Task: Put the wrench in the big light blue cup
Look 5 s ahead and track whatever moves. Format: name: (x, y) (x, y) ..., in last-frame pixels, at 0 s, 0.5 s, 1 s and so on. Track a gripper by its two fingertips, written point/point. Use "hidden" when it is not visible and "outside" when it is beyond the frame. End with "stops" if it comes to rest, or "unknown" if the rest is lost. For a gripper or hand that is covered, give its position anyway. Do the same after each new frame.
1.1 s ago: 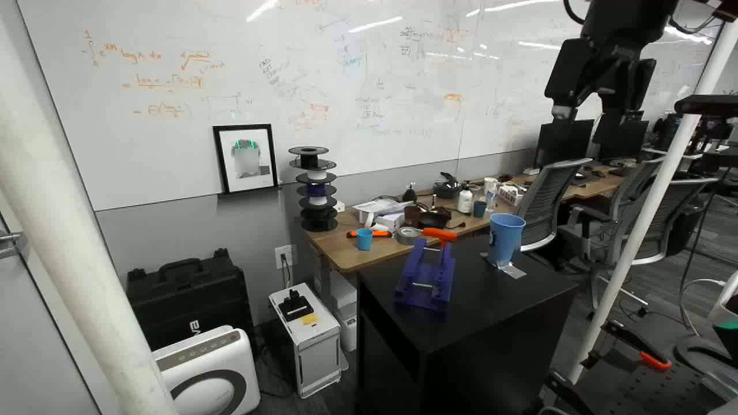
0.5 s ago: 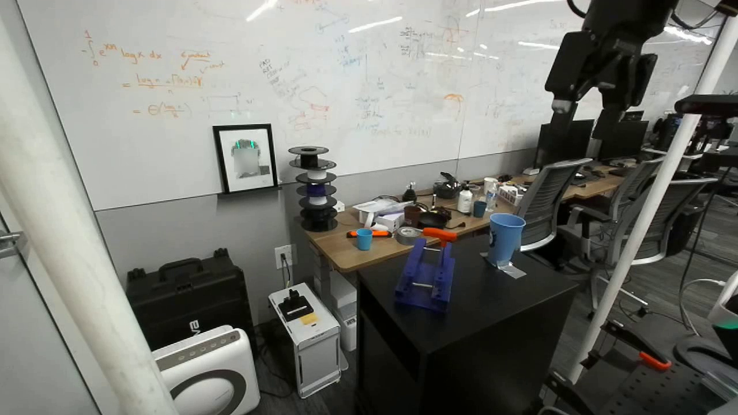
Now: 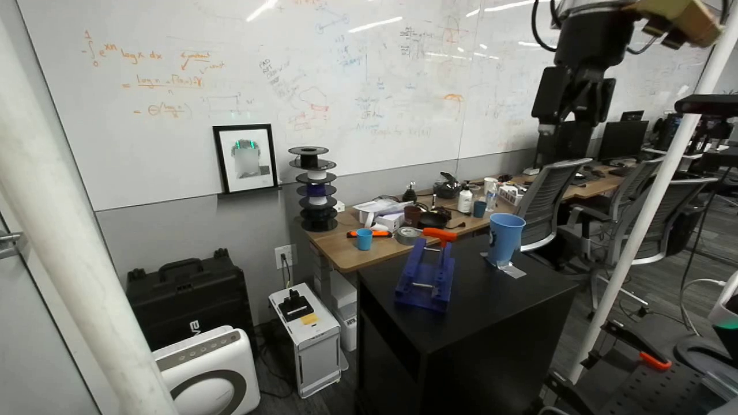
orange T-handle wrench: (439, 247) (439, 247) (440, 247) (441, 246) (444, 239) (453, 210) (479, 178) (507, 170) (509, 198) (498, 226) (494, 227)
gripper: (575, 152)/(545, 154) (514, 177)/(493, 182) (468, 208)/(450, 216) (455, 239)/(445, 246) (454, 238)/(451, 241) (460, 208)/(457, 211) (495, 160)/(491, 163) (524, 164)/(518, 167) (519, 196)/(513, 198) (518, 213)/(505, 217) (534, 174)/(507, 173)

